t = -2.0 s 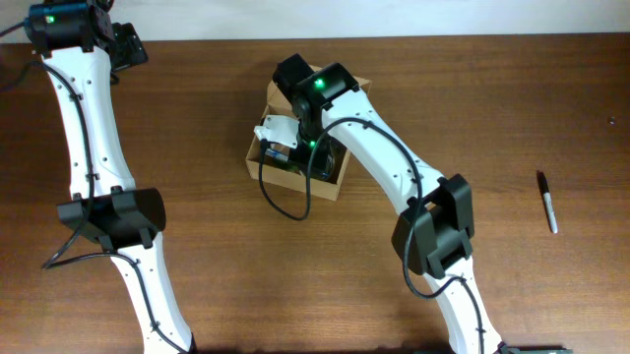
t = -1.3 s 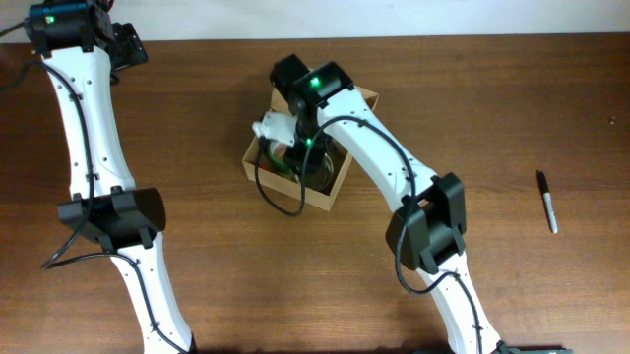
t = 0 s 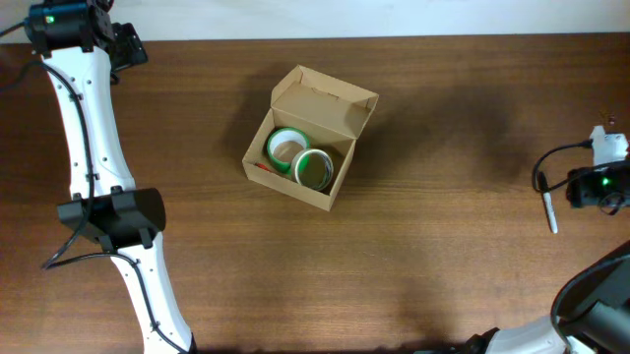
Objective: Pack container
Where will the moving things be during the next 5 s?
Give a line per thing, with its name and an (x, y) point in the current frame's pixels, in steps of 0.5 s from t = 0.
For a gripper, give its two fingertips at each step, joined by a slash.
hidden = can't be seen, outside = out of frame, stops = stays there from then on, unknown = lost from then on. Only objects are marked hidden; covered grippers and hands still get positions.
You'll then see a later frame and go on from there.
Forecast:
cardboard box with lid: (310, 138) (310, 138) (310, 138) (310, 138) (310, 138) (310, 138) (310, 138) (310, 141) (311, 150) stops
white marker with black cap: (547, 202) (547, 202) (546, 198) (541, 179) (424, 139) (337, 111) hidden hidden hidden hidden hidden
robot's left gripper: (77, 75)/(129, 57) (77, 75)/(129, 57) (77, 75)/(129, 57) (77, 75)/(129, 57) (77, 75)/(129, 57) (77, 75)/(129, 57) (77, 75)/(129, 57) (77, 75)/(129, 57) (77, 75)/(129, 57) (80, 68)/(131, 48) (156, 59)/(168, 54)
robot's right gripper: (569, 194)/(605, 194) (546, 202)/(575, 205) (539, 199)/(556, 200) (537, 190)/(538, 190) (452, 54)/(452, 54) (295, 127)/(296, 127) (298, 151)/(298, 150) (281, 182)/(286, 174) (288, 176)/(294, 165) (401, 58)/(404, 57) (422, 123)/(422, 123)

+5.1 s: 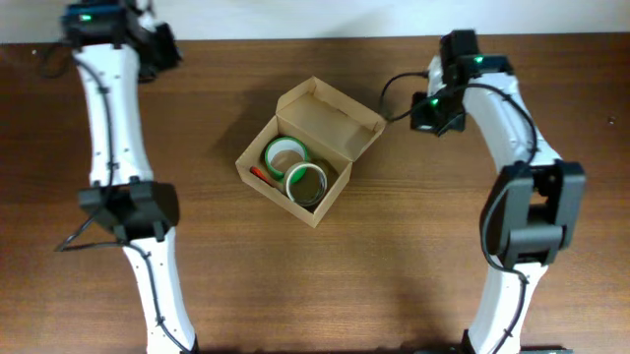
cardboard box with lid: (311, 150) (299, 145) (295, 140) (295, 140) (295, 135) (295, 129) (293, 127) (286, 130) (279, 126) (279, 125) (275, 120)
robot's left gripper: (170, 67)/(181, 63) (214, 94)/(223, 92) (221, 88)/(230, 86) (254, 113)/(254, 113) (269, 94)/(269, 94) (269, 83)/(269, 83) (261, 65)/(261, 65) (248, 79)/(248, 79) (242, 68)/(242, 68) (233, 68)/(233, 68) (235, 55)/(235, 55)
robot's right gripper: (415, 129)/(415, 129) (364, 104)/(364, 104) (355, 95)/(355, 95) (371, 104)/(371, 104) (345, 113)/(345, 113) (336, 96)/(336, 96) (335, 81)/(335, 81) (334, 89)/(334, 89) stops

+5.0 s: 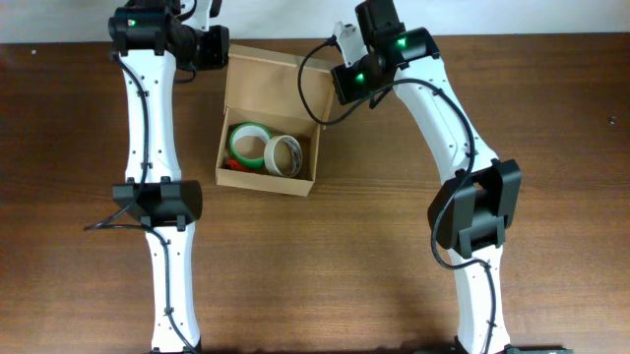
cardboard box with lid: (275, 120) (267, 125) (261, 136) (259, 148) (259, 153) (260, 154) (261, 154) (263, 154) (265, 154) (267, 153) (300, 151)
robot's left gripper: (235, 54)/(235, 54) (223, 51)/(223, 51) (214, 74)/(214, 74) (183, 43)/(183, 43) (218, 104)/(218, 104) (222, 131)/(222, 131) (226, 147)/(226, 147) (214, 117)/(214, 117) (183, 138)/(183, 138) (215, 160)/(215, 160) (249, 162)/(249, 162)
robot's right gripper: (335, 89)/(335, 89) (320, 93)/(320, 93) (317, 101)/(317, 101) (317, 125)/(317, 125) (313, 135)/(313, 135) (305, 136)/(305, 136) (300, 150)/(300, 150) (316, 114)/(316, 114) (391, 61)/(391, 61) (393, 60)/(393, 60) (393, 56)/(393, 56)

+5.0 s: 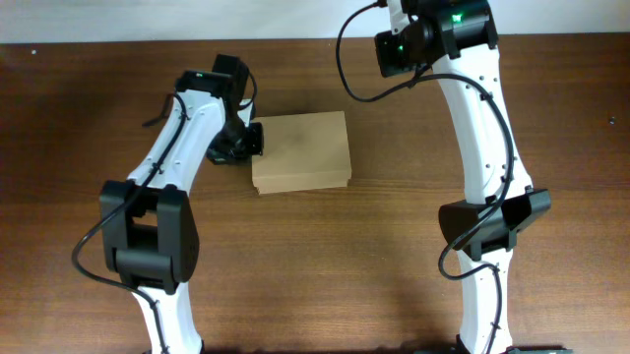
robot's left gripper: (249, 162)/(249, 162) (168, 38)/(170, 37) (52, 24)/(134, 6) (55, 34)/(138, 17) stops
robot's right gripper: (393, 56)/(393, 56) (433, 9)/(433, 9) outside (528, 7)/outside (520, 24)/(621, 12) (544, 39)/outside (589, 163)/outside (494, 206)/(559, 215) (471, 223)/(529, 230) (461, 231)/(514, 237) (461, 231)/(514, 236)

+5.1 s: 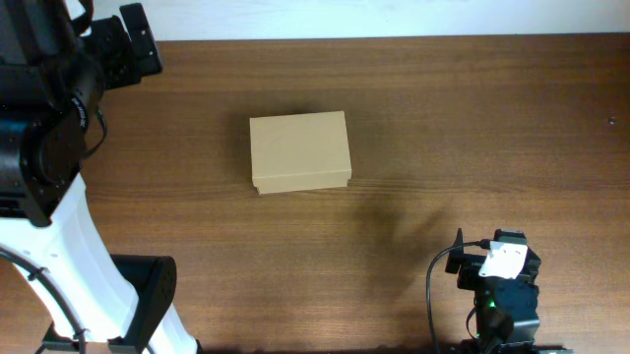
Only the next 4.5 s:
robot's left gripper: (57, 39)/(139, 22) (74, 93)/(152, 80) (29, 173)/(107, 142) (72, 212)/(134, 185) (100, 222)/(154, 199) (109, 232)/(159, 207) (118, 238)/(167, 214) stops

